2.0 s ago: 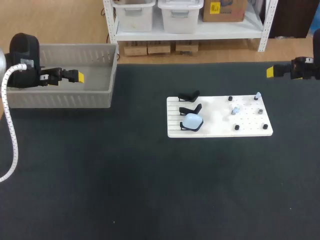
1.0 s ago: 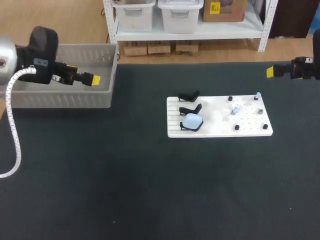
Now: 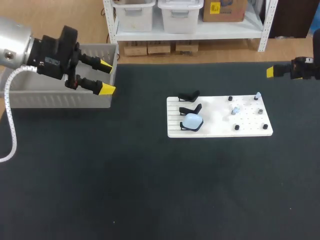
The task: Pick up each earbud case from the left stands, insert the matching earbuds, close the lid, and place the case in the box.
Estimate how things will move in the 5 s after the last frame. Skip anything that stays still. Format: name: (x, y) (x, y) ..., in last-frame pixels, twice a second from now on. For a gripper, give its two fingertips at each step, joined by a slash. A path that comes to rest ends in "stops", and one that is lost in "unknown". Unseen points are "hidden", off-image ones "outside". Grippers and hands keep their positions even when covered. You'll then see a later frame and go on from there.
light blue earbud case: (193, 121) (193, 121) (193, 121) (193, 121) (193, 121) (193, 121) (193, 121) (193, 121) (193, 121) (193, 121) (191, 112)
robot's left gripper: (111, 70)/(113, 89) (132, 87)/(129, 108) (152, 95)/(149, 115) (169, 100)/(168, 120) (185, 110)/(184, 131) (185, 115)/(185, 128) (187, 117)/(188, 131) (189, 118)/(189, 129) (190, 120)/(191, 128) (191, 121)/(191, 127) (189, 112)/(189, 118)

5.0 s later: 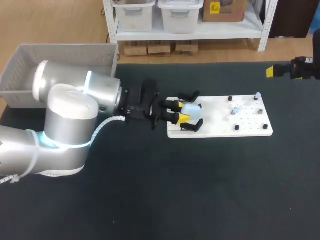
light blue earbud case: (191, 112) (188, 101) (190, 99) (191, 102) (192, 104) (195, 106) (198, 107) stops
robot's left gripper: (189, 112)/(189, 118) (187, 101)/(188, 107) (190, 99)/(190, 105) (190, 99)/(190, 105) (190, 104)/(190, 110) (197, 108)/(197, 114) (199, 107)/(200, 114) stops
robot's right gripper: (268, 75)/(291, 76) (268, 75)/(291, 76) (268, 75)/(291, 76) (268, 74)/(290, 76) (251, 85)/(272, 81) (238, 106)/(258, 99) (221, 119)/(241, 110) (206, 119)/(226, 111) (200, 116)/(220, 109) (201, 113)/(221, 107) (202, 111)/(222, 106)

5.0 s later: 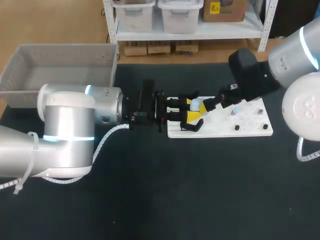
robot's right gripper: (202, 111)/(222, 106) (203, 100)/(224, 95) (220, 84)/(241, 77) (234, 81)/(257, 70) (247, 88)/(272, 77) (246, 90)/(272, 78) (247, 91)/(272, 79) (249, 99)/(272, 84) (250, 99)/(269, 88) (256, 97)/(265, 92) (255, 99)/(264, 94)

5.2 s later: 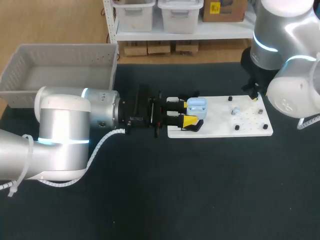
light blue earbud case: (197, 109) (197, 109) (197, 109) (197, 109) (197, 109) (197, 109) (198, 109) (203, 109) stops
light blue earbud: (258, 95) (259, 95) (261, 93) (263, 85) (259, 79) (253, 80) (248, 85) (241, 88) (243, 91) (237, 95) (226, 96)
robot's left gripper: (197, 110)/(197, 117) (197, 110)/(197, 117) (197, 110)/(197, 117) (197, 110)/(197, 117) (197, 110)/(197, 117) (197, 110)/(197, 117) (197, 110)/(197, 117) (203, 111)/(204, 118) stops
robot's right gripper: (255, 99)/(263, 94) (257, 98)/(262, 96) (257, 97)/(262, 95) (267, 89)/(272, 86) (254, 82)/(260, 79) (254, 81)/(259, 78) (247, 89)/(253, 88) (239, 89)/(246, 88) (240, 94)/(247, 94) (234, 96)/(241, 96) (224, 96)/(231, 98)

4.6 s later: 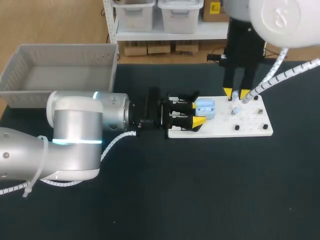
light blue earbud: (235, 95) (224, 96) (217, 96) (214, 98) (211, 100) (209, 101) (209, 103) (209, 104) (210, 107) stops
robot's right gripper: (232, 97)/(240, 98) (224, 96)/(231, 97) (215, 98)/(222, 99) (214, 99)/(221, 100) (210, 102)/(216, 104) (208, 105)/(214, 107) (207, 105)/(213, 107) (208, 107)/(214, 109) (208, 109)/(215, 111) (200, 94)/(228, 104) (232, 86)/(268, 96)

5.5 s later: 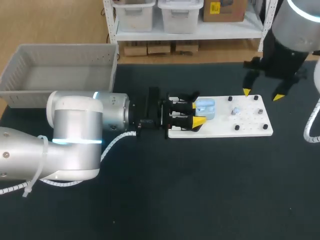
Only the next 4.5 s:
light blue earbud: (235, 110) (235, 110) (235, 110) (235, 110) (235, 110) (235, 110) (235, 110) (235, 110) (236, 111) (246, 101)
robot's right gripper: (248, 95)/(272, 99) (239, 104)/(261, 106) (237, 112)/(253, 114) (231, 112)/(245, 114) (231, 110)/(243, 113) (233, 111)/(242, 113) (233, 112)/(241, 114) (234, 112)/(240, 114) (234, 112)/(239, 113) (242, 104)/(247, 105)

